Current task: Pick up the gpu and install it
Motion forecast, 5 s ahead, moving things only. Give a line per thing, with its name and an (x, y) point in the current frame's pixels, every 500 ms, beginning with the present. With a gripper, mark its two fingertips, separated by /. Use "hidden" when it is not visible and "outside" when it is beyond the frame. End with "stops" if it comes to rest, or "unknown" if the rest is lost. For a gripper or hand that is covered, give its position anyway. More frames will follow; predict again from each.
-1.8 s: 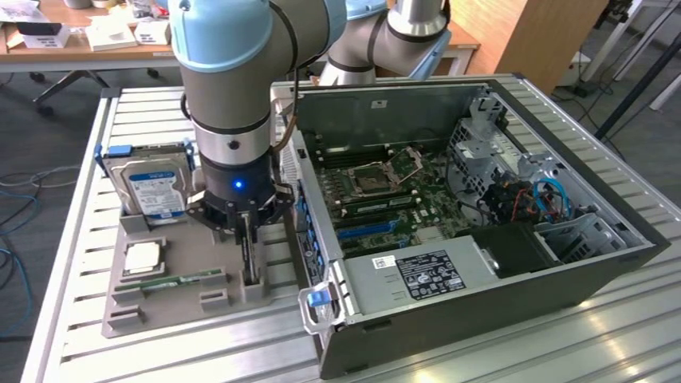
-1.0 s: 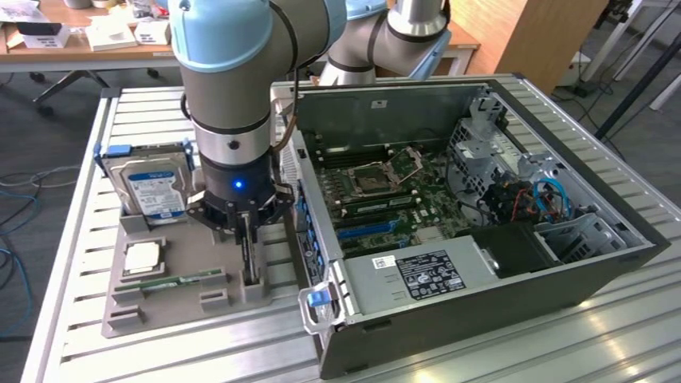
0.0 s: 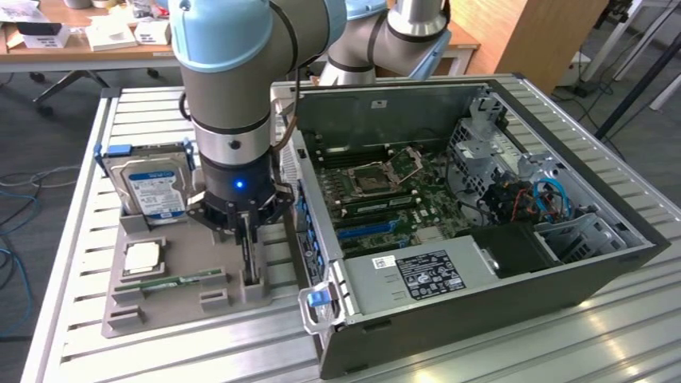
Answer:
graphics card: (248, 243) (248, 241) (247, 240) (247, 239) (247, 238) (246, 233) (245, 227) (244, 220) (243, 213) (241, 204) (240, 195)
gripper: (250, 237)/(238, 239) (250, 237)/(238, 239) (250, 237)/(238, 239) (250, 236)/(238, 237) (249, 233)/(237, 235) (249, 228)/(236, 230) (248, 221)/(235, 223) (247, 215)/(234, 216) (246, 208)/(233, 210) (245, 199)/(232, 201) (244, 190)/(230, 191)

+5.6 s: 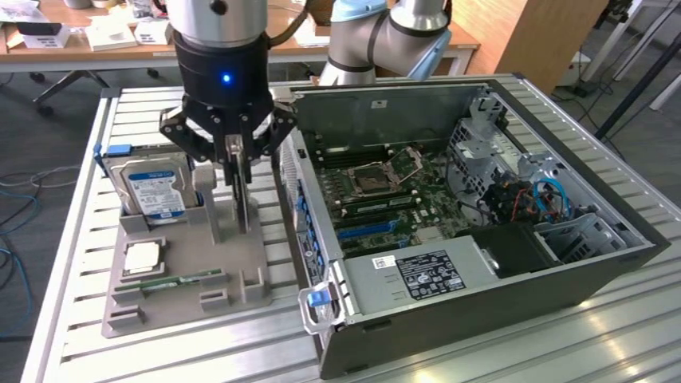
graphics card: (238, 183) (237, 172) (236, 162) (235, 153) (234, 144) (233, 136) (232, 129) (231, 122) (237, 121) (250, 121) (267, 120)
gripper: (242, 177)/(228, 178) (241, 166)/(226, 167) (240, 155)/(224, 156) (238, 145)/(223, 146) (237, 135)/(221, 136) (236, 123)/(219, 124) (235, 114)/(217, 115) (235, 114)/(217, 115) (239, 114)/(221, 115) (251, 113)/(234, 114) (267, 112)/(250, 113)

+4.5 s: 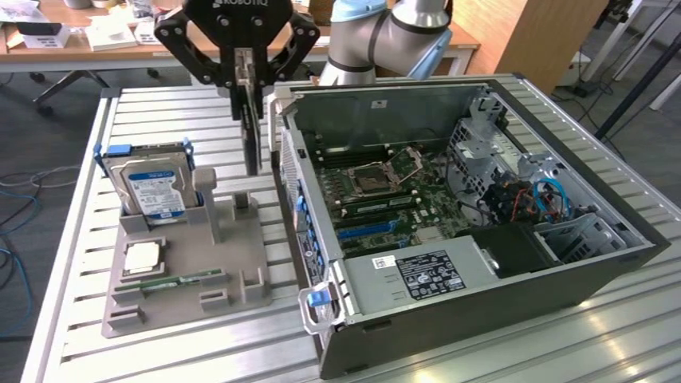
graphics card: (250, 121) (267, 120) (284, 119) (302, 118) (321, 117) (339, 116) (358, 114) (377, 113) (395, 112) (411, 111) (423, 110)
gripper: (251, 113)/(234, 114) (267, 112)/(250, 113) (284, 111)/(268, 112) (302, 110)/(287, 110) (321, 109)/(306, 109) (339, 108)/(324, 108) (357, 107)/(343, 107) (375, 106)/(361, 106) (393, 105)/(379, 105) (408, 104)/(395, 104) (423, 103)/(410, 103)

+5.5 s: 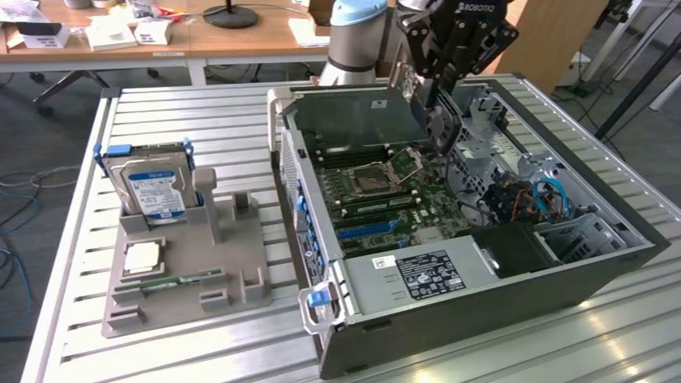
gripper: (434, 102)/(421, 103) (441, 102)/(429, 102) (443, 102)/(431, 102) (443, 104)/(431, 105) (441, 110)/(429, 111) stops

